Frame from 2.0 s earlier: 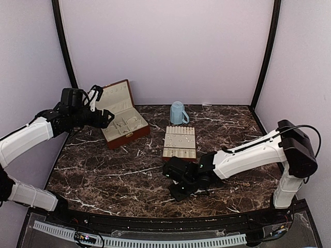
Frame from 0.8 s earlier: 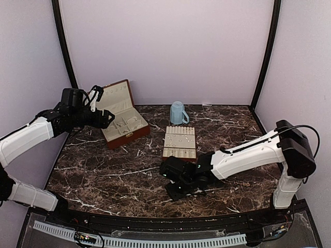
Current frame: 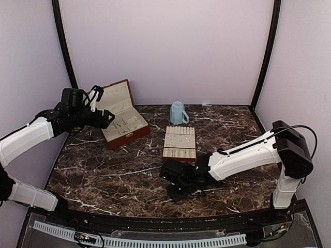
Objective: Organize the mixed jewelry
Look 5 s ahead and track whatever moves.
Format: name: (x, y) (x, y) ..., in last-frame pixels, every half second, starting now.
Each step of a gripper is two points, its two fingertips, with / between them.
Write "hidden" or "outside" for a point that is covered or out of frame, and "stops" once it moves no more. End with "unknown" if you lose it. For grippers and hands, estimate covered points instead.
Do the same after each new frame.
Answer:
robot's right gripper: (171, 195)/(176, 192) (171, 193)/(175, 191) (171, 192)/(174, 191) (172, 175)/(175, 173) (185, 141)/(188, 140) (184, 133)/(187, 133) (183, 136)/(186, 135) (185, 139)/(188, 138) stops

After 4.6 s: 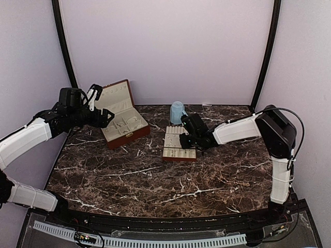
robot's right gripper: (184, 139)/(186, 139) (184, 140)/(186, 139) (184, 140)/(187, 139) (185, 140)/(187, 139) (184, 140)/(187, 139) (183, 143)/(186, 142) (184, 145)/(190, 144) (185, 140)/(194, 137) (185, 144)/(190, 143) (178, 171)/(184, 169) (170, 188)/(176, 186)

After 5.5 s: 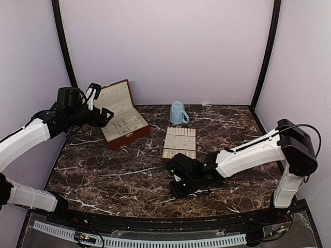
small stud earring: hidden hidden (173, 167) (169, 136) (169, 135) (168, 135) (167, 137) (167, 137) (167, 137) (166, 137) (163, 140)
robot's left gripper: (100, 111)/(113, 115) (100, 112)/(113, 115) (110, 111)/(122, 121) (148, 132)/(159, 147) (164, 132)/(171, 144) (166, 134)/(171, 141) (167, 135)/(171, 141) (167, 135)/(171, 141) (168, 137)/(170, 139) (165, 137)/(167, 139) (162, 140)/(163, 142)
robot's right gripper: (171, 194)/(175, 192) (173, 193)/(173, 193) (173, 164)/(173, 164) (171, 132)/(171, 132) (170, 132)/(170, 132) (169, 133)/(169, 133) (168, 134)/(168, 135) (168, 134)/(168, 135) (168, 134)/(168, 134) (167, 136)/(170, 138) (172, 139)/(176, 141)

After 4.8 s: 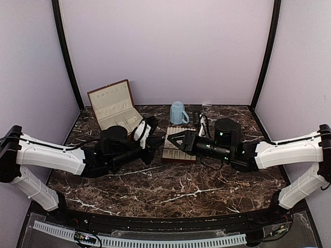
small stud earring: (163, 137) (161, 145) (165, 159) hidden hidden hidden hidden hidden hidden (178, 192) (178, 192)
robot's left gripper: (162, 138)/(164, 140) (161, 146)/(162, 147) (164, 160)/(164, 162) (169, 180)/(169, 181) (172, 190)/(172, 192) (175, 194)/(174, 197) (176, 188)/(175, 195) (174, 184)/(174, 191) (169, 176)/(170, 183) (153, 156)/(157, 161) (153, 156)/(157, 160)
robot's right gripper: (169, 137)/(173, 140) (180, 138)/(184, 140) (176, 155)/(180, 155) (184, 166)/(189, 166) (188, 169)/(192, 170) (187, 168)/(192, 170) (187, 168)/(191, 170) (187, 169)/(191, 170) (185, 179)/(190, 179) (178, 186)/(180, 186) (180, 189)/(181, 189)

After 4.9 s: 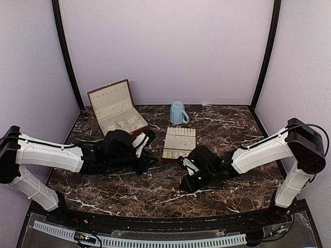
small stud earring: (178, 192) hidden (170, 197) hidden hidden hidden hidden hidden (177, 161) stops
robot's left gripper: (153, 156)/(157, 160) (150, 153)/(155, 157) (152, 158)/(157, 162) (161, 186)/(167, 191) (166, 195)/(172, 199) (168, 197)/(172, 200) (169, 198)/(169, 199) (168, 186)/(168, 187) (175, 164)/(175, 164) (176, 162)/(176, 162) (175, 161)/(175, 161)
robot's right gripper: (180, 189)/(182, 188) (172, 197)/(173, 197) (173, 189)/(175, 188) (186, 182)/(188, 181) (190, 181)/(192, 180) (190, 180)/(192, 180) (190, 180)/(192, 180) (192, 172)/(196, 173) (186, 155)/(188, 157) (179, 156)/(179, 157) (176, 159)/(176, 160)

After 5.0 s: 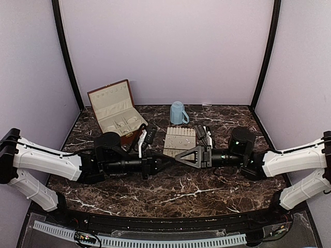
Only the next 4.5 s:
robot's left gripper: (175, 161)/(175, 161) (175, 161)/(175, 161) (174, 160)/(175, 161) (171, 158)/(174, 162) (148, 142)/(155, 144) (127, 116)/(135, 119) (119, 119)/(127, 122) (118, 120)/(127, 124) stops
robot's right gripper: (176, 159)/(176, 160) (175, 159)/(175, 160) (175, 159)/(175, 159) (178, 155)/(178, 156) (184, 144)/(185, 144) (189, 141)/(191, 141) (191, 142)/(193, 142) (191, 145)/(193, 145) stops

